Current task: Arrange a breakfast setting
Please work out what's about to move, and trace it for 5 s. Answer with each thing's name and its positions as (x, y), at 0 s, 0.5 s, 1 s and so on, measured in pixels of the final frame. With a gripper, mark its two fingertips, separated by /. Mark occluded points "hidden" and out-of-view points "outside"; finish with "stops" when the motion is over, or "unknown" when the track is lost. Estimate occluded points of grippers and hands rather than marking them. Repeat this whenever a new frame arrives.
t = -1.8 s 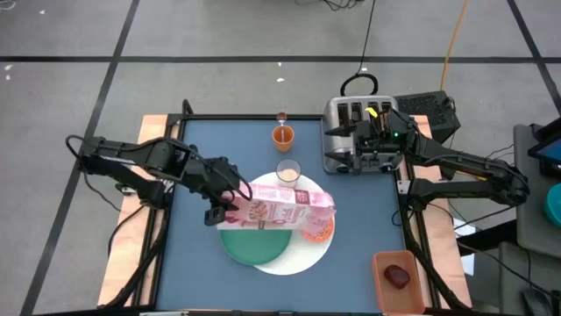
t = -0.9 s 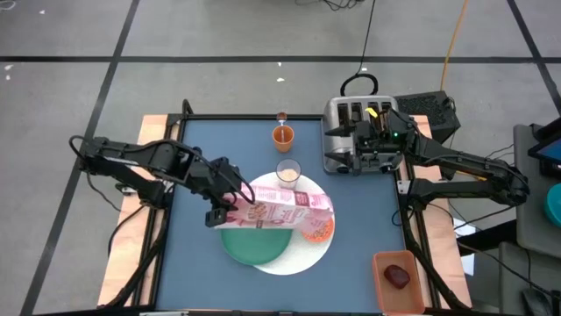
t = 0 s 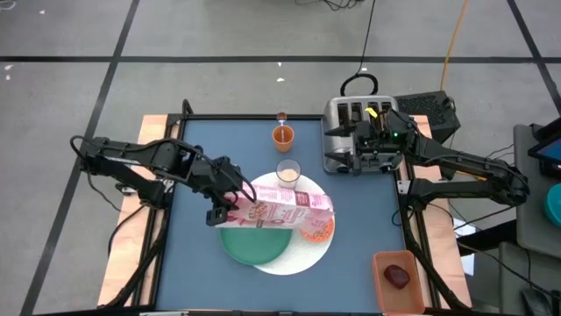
pink cereal box: (273, 206) (273, 207) (276, 206) (277, 205) (276, 204) (274, 203) (274, 203) (273, 205) (274, 205) (274, 205) (288, 194)
robot's left gripper: (239, 191)/(239, 207) (239, 191)/(239, 206) (241, 191)/(241, 205) (244, 188)/(244, 203) (238, 189)/(239, 203) (239, 188)/(240, 202) (240, 188)/(241, 202) (239, 188)/(240, 202) (240, 188)/(240, 203) (240, 188)/(240, 203) (247, 179)/(247, 195)
robot's right gripper: (325, 153)/(325, 134) (325, 153)/(325, 133) (325, 153)/(325, 133) (325, 153)/(325, 133) (325, 153)/(325, 134) (325, 153)/(325, 134) (325, 153)/(325, 134) (325, 153)/(325, 133) (325, 153)/(325, 134) (329, 153)/(329, 134) (347, 160)/(346, 140)

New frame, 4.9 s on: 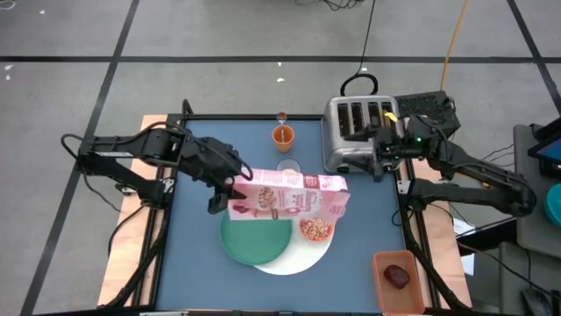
pink cereal box: (286, 196) (299, 186) (316, 169) (318, 163) (321, 158) (320, 155) (317, 150) (320, 150) stops
robot's left gripper: (247, 181)/(246, 196) (259, 172)/(258, 189) (274, 160)/(272, 179) (279, 152)/(279, 173) (279, 148)/(279, 169) (279, 147)/(279, 168) (278, 143)/(278, 165) (279, 142)/(280, 164) (285, 146)/(286, 167) stops
robot's right gripper: (345, 159)/(344, 140) (351, 156)/(353, 136) (356, 153)/(359, 133) (352, 167)/(346, 146) (337, 179)/(327, 156) (329, 187)/(318, 163) (328, 189)/(318, 163) (318, 174)/(312, 148) (323, 172)/(317, 145) (321, 169)/(317, 149) (320, 165)/(317, 152)

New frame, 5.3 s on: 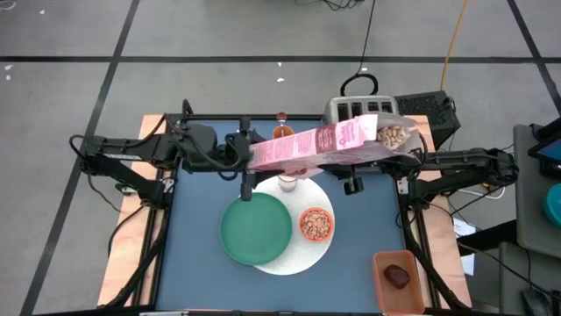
pink cereal box: (323, 149) (319, 149) (311, 153) (312, 154) (314, 154) (313, 153) (313, 153) (309, 151) (270, 136) (223, 118) (213, 130)
robot's left gripper: (284, 146)/(286, 169) (276, 148)/(278, 174) (269, 146)/(271, 172) (277, 151)/(280, 176) (278, 152)/(280, 173) (278, 156)/(280, 167) (278, 156)/(280, 167) (277, 154)/(279, 165) (246, 133)/(250, 143) (206, 132)/(213, 140) (204, 146)/(211, 151)

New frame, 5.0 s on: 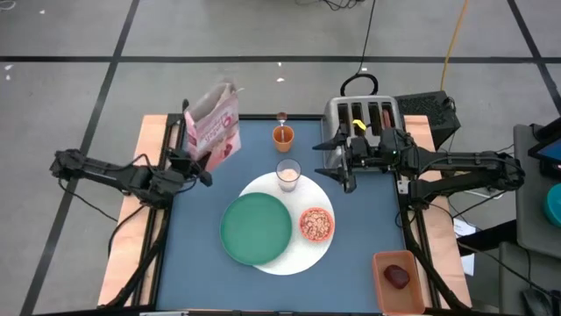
robot's left gripper: (204, 146)/(211, 151) (199, 141)/(206, 143) (201, 139)/(208, 141) (202, 142)/(209, 144) (204, 145)/(210, 147) (204, 145)/(210, 147) (200, 147)/(213, 151) (198, 151)/(214, 156) (201, 155)/(216, 160) (195, 158)/(211, 162) (204, 171)/(218, 176)
robot's right gripper: (316, 169)/(313, 148) (314, 159)/(314, 140) (315, 153)/(315, 134) stops

